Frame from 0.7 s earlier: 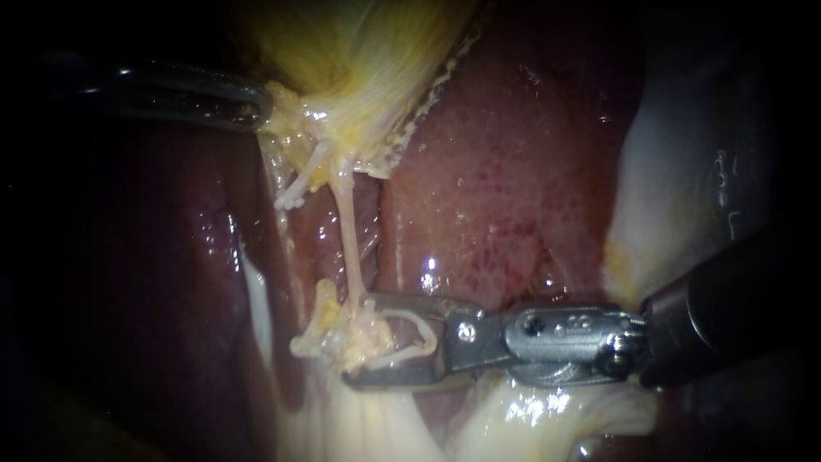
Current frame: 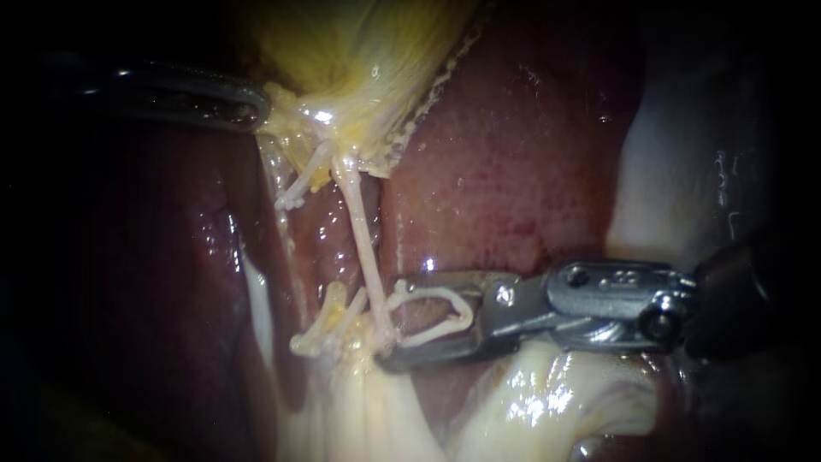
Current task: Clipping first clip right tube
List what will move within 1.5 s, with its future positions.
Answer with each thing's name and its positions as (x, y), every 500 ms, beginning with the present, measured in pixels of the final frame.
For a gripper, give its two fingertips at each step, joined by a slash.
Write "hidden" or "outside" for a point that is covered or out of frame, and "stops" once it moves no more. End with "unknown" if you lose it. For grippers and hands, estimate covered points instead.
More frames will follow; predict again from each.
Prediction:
white surgical clip: (430, 316) (413, 285) (378, 306) (379, 318)
right gripper: (395, 282)/(377, 361) (377, 257)/(363, 322) (330, 282)/(323, 350) (335, 304)/(329, 358)

